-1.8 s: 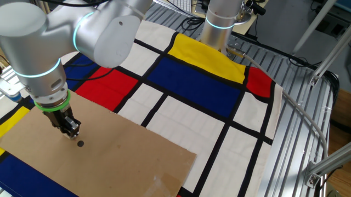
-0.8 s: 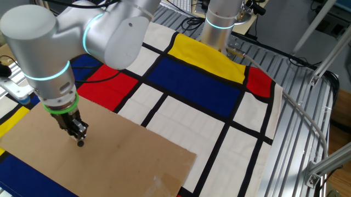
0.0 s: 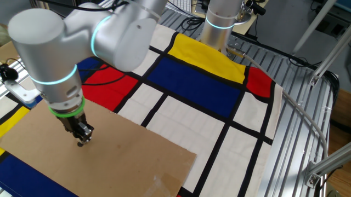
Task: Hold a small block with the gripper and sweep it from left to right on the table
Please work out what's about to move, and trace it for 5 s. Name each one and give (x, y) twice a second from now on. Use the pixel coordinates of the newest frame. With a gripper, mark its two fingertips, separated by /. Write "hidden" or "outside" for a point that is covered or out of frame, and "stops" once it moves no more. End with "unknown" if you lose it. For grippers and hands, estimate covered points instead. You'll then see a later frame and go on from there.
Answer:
small wooden block: (82, 138) (84, 137) (84, 137) (86, 138) (89, 139) (92, 140) (92, 140) (93, 140) (94, 140) (97, 141) (100, 142)
black robot gripper: (86, 141)/(78, 135) (87, 140)/(80, 135) (87, 140)/(80, 135) (90, 141)/(82, 136) (92, 142)/(85, 137) (95, 143)/(88, 137) (95, 143)/(88, 137) (96, 143)/(89, 138) (98, 143)/(90, 138) (101, 144)/(93, 139) (104, 145)/(96, 139)

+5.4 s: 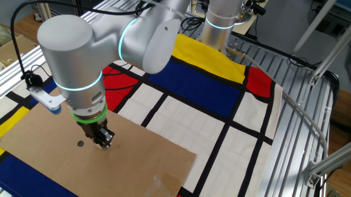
black robot gripper: (106, 146)/(98, 140) (109, 146)/(101, 141) (110, 147)/(102, 141) (112, 148)/(105, 142) stops

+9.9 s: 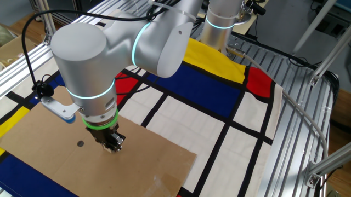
small wooden block: (111, 146) (111, 146) (112, 147) (114, 149) (114, 149) (118, 150) (126, 153) (128, 153) (128, 153) (130, 154) (140, 157)
black robot gripper: (116, 149)/(106, 143) (116, 149)/(106, 143) (117, 150)/(108, 144) (118, 152)/(110, 146) (119, 152)/(110, 146) (123, 154)/(114, 148) (131, 156)/(122, 150) (133, 156)/(124, 150) (133, 156)/(124, 150) (135, 157)/(127, 151) (145, 160)/(137, 154)

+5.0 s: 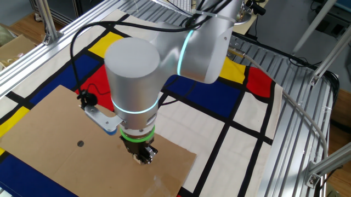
small wooden block: (140, 157) (143, 158) (146, 159) (149, 159) (149, 159) (150, 159) stops
black robot gripper: (145, 160)/(137, 154) (148, 161)/(140, 155) (151, 162)/(143, 156) (154, 162)/(145, 156) (154, 162)/(145, 156) (155, 162)/(147, 156) (158, 162)/(150, 156) (158, 161)/(150, 155) (158, 162)/(149, 156) (160, 164)/(147, 155) (161, 164)/(146, 154)

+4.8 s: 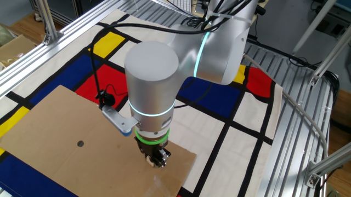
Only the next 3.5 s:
black robot gripper: (161, 164)/(146, 154) (161, 163)/(146, 153) (161, 163)/(146, 153) (161, 163)/(146, 153) (161, 153)/(147, 145) (155, 145)/(142, 138) (141, 137)/(128, 130) (126, 130)/(115, 122)

